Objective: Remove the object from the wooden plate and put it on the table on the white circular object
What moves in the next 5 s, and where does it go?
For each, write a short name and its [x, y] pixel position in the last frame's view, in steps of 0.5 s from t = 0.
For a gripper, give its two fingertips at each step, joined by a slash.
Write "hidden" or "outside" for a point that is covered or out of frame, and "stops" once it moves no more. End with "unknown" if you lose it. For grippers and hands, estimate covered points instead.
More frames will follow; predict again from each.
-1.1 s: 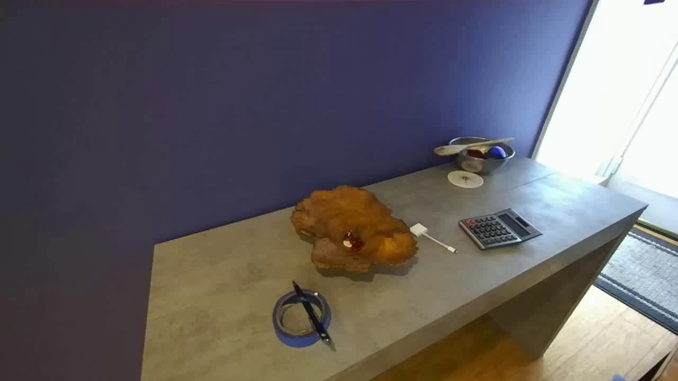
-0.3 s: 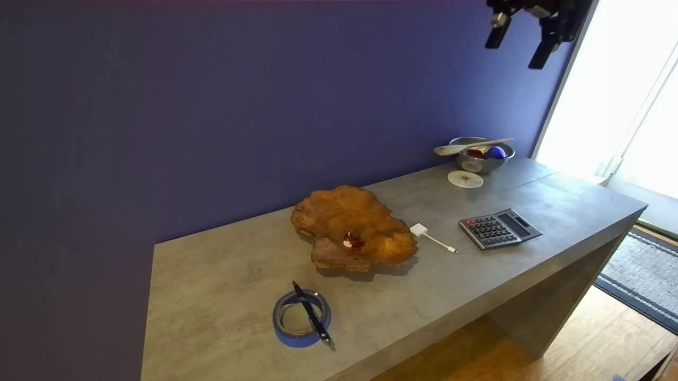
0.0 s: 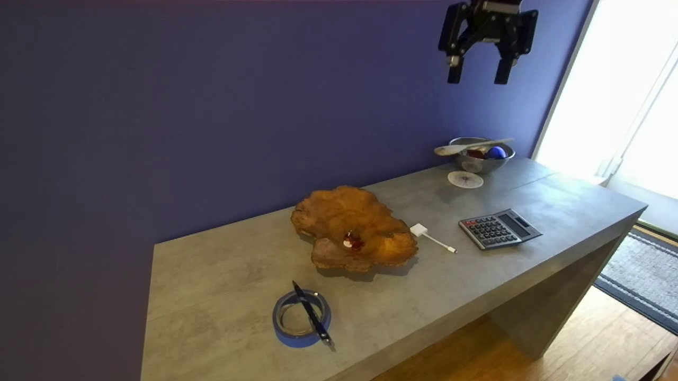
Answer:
small red keychain: [353, 241] [353, 241] [353, 241] [353, 241] [353, 241] [353, 241] [353, 241] [355, 238] [359, 232] [365, 225] [411, 218]
gripper: [498, 83]/[454, 83] [462, 96]/[419, 101] [432, 132]/[382, 130] [388, 195]/[347, 188] [379, 199]/[341, 191] [360, 221]/[326, 207] [356, 230]/[335, 222] [354, 236]/[340, 230] [348, 233]/[347, 233] [372, 212]/[371, 211] [423, 209]/[422, 208]

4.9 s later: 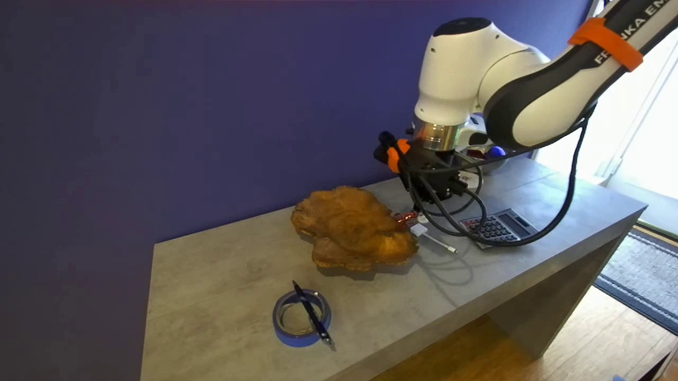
small red keychain: [407, 217] [435, 222] [466, 223] [481, 194] [483, 181] [483, 179] [484, 173] [476, 163] [468, 174] [473, 179] [476, 179]
gripper: [418, 208]/[417, 208] [441, 211]/[440, 210] [472, 211]/[471, 210] [486, 186]/[485, 185] [485, 167]/[484, 167] [485, 168]/[485, 167] [488, 163]/[487, 163] [477, 148]/[476, 148] [468, 159]/[467, 158] [468, 164]/[467, 163] [475, 164]/[465, 156]

